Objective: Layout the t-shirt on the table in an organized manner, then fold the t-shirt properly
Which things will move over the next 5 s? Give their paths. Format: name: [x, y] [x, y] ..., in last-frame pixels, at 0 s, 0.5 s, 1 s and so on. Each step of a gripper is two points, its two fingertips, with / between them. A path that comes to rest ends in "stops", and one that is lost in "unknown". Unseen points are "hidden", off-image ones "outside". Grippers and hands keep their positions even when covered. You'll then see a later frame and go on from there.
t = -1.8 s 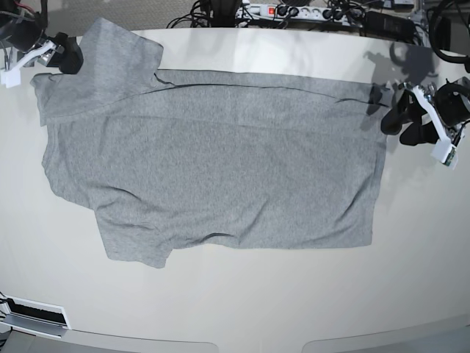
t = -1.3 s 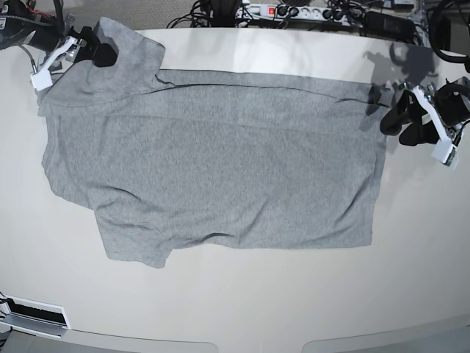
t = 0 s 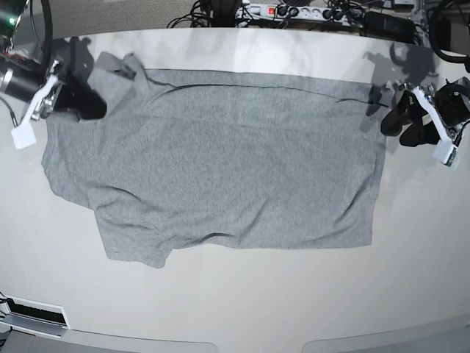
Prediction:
grey t-shirt: [211, 158] [212, 160] [212, 160] [212, 160] [212, 160] [212, 160] [212, 160] [213, 161] [213, 162] [214, 143] [219, 121]
robot's left gripper: [408, 139]/[391, 128] [408, 139]/[391, 128] [408, 138]/[391, 127] [408, 136]/[391, 126] [408, 133]/[390, 123] [384, 128]/[367, 117] [380, 128]/[364, 116] [343, 116]/[342, 116] [347, 96]/[347, 96] [349, 68]/[349, 67] [361, 44]/[361, 44]
robot's right gripper: [102, 117]/[101, 118] [87, 137]/[86, 138] [79, 149]/[77, 149] [65, 163]/[44, 161] [86, 162]/[70, 164] [105, 133]/[104, 133] [97, 128]/[96, 129] [92, 135]/[91, 135] [97, 114]/[96, 114] [102, 84]/[101, 84] [97, 70]/[96, 70]

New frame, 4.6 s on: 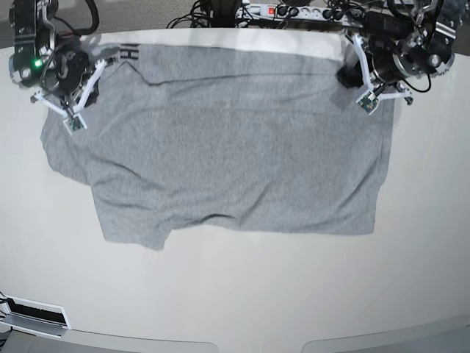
grey t-shirt: [214, 140] [220, 118] [214, 116] [214, 116] [214, 116] [213, 116] [214, 120] [214, 121] [213, 122] [211, 125] [209, 131]
robot's left gripper: [351, 64]/[350, 63] [363, 44]/[363, 44] [358, 82]/[358, 82] [399, 157]/[399, 157] [406, 177]/[395, 181] [364, 187]/[352, 188] [365, 207]/[364, 207] [369, 200]/[368, 200] [366, 200]/[364, 200] [366, 201]/[365, 201] [370, 203]/[369, 204]
robot's right gripper: [103, 78]/[102, 79] [96, 71]/[95, 71] [84, 95]/[83, 96] [92, 109]/[91, 110] [94, 109]/[93, 110] [94, 109]/[93, 110] [87, 161]/[75, 167] [104, 211]/[87, 210] [118, 209]/[105, 207] [115, 257]/[114, 257] [123, 267]/[122, 267]

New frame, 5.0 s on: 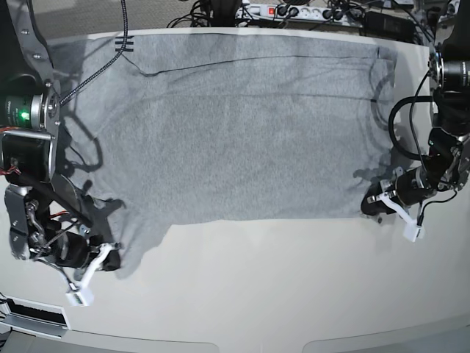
grey t-shirt: [209, 131] [209, 132] [211, 140] [219, 151] [225, 155] [227, 150] [228, 145] [228, 144] [228, 142] [227, 135] [225, 128]
robot's left gripper: [370, 203]/[369, 204] [370, 204]/[369, 204] [370, 204]/[369, 204] [382, 229]/[382, 229] [383, 222]/[382, 223] [409, 218]/[408, 219] [404, 222]/[404, 223] [401, 218]/[400, 219] [420, 206]/[419, 207] [410, 173]/[410, 174] [400, 166]/[399, 166]
robot's right gripper: [123, 267]/[122, 267] [122, 267]/[121, 268] [129, 279]/[128, 280] [125, 262]/[124, 263] [133, 254]/[132, 255] [129, 226]/[128, 227] [92, 246]/[91, 247] [103, 234]/[102, 235] [116, 218]/[115, 219] [113, 207]/[112, 208] [112, 189]/[111, 190]

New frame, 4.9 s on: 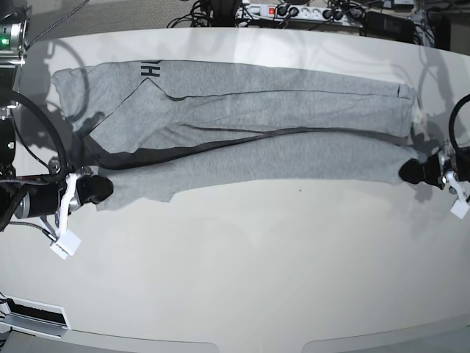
grey t-shirt: [225, 128] [224, 126] [222, 125] [222, 125] [222, 125] [222, 125] [222, 125] [221, 125] [235, 126] [248, 128] [236, 130]
robot's left gripper: [406, 169]/[406, 169] [394, 158]/[387, 164] [406, 170]/[401, 178] [431, 168]/[429, 178] [459, 154]/[455, 164] [431, 125]/[423, 133] [407, 129]/[397, 134] [396, 119]/[386, 124] [389, 117]/[389, 118] [419, 143]/[418, 143] [392, 160]/[391, 160]
robot's right gripper: [113, 194]/[111, 195] [114, 194]/[100, 205] [139, 180]/[138, 180] [129, 146]/[128, 146] [121, 150]/[120, 150] [121, 150]/[121, 150] [121, 150]/[121, 150] [124, 152]/[124, 152] [125, 152]/[124, 153] [134, 153]/[133, 154] [133, 156]/[132, 156]

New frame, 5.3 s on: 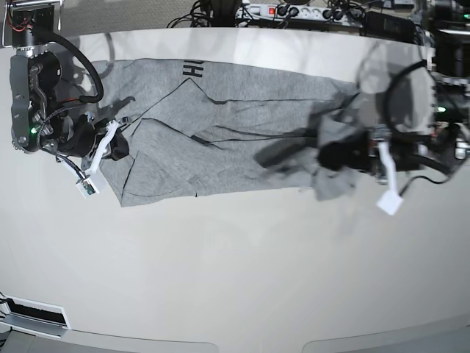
grey t-shirt: [222, 130] [211, 130] [210, 129] [210, 129] [210, 129] [210, 129] [203, 129] [159, 134] [171, 151] [222, 151] [240, 130]
robot's left gripper: [328, 157]/[327, 157] [275, 167]/[274, 166] [267, 150]/[259, 144] [321, 194]/[321, 194] [408, 183]/[408, 183] [412, 178]/[411, 178] stops
robot's right gripper: [131, 157]/[130, 157] [132, 157]/[131, 157] [132, 156]/[131, 157] [126, 186]/[125, 186] [101, 133]/[81, 132] [145, 125]/[130, 125] [151, 131]/[148, 131] [101, 162]/[96, 165] [181, 163]/[176, 167] [302, 137]/[273, 184] [293, 145]/[275, 174]

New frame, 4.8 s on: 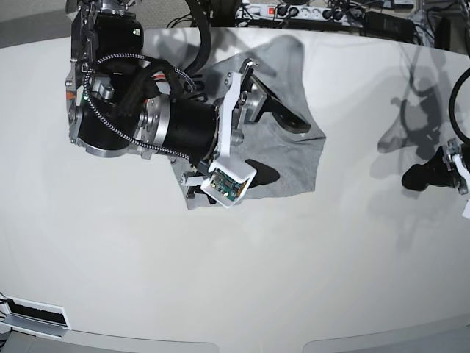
grey t-shirt: [240, 130] [240, 130] [240, 130] [239, 131] [237, 134] [242, 144] [247, 151] [256, 142] [261, 136] stops
robot's left gripper: [410, 178]/[410, 178] [380, 165]/[380, 165] [274, 110]/[274, 110] [249, 65]/[249, 65] [284, 107]/[284, 106] [327, 195]/[327, 195] [340, 221]/[340, 221] [341, 180]/[341, 180] [341, 182]/[341, 182] [339, 183]/[339, 183] [359, 137]/[359, 137]
robot's right gripper: [311, 124]/[285, 173] [245, 194]/[245, 195] [212, 215]/[211, 216] [214, 206]/[213, 207] [195, 185]/[195, 186] [184, 159]/[183, 160] [186, 161]/[185, 162] [215, 107]/[215, 107] [217, 90]/[216, 91] [224, 85]/[223, 86] [201, 109]/[200, 110]

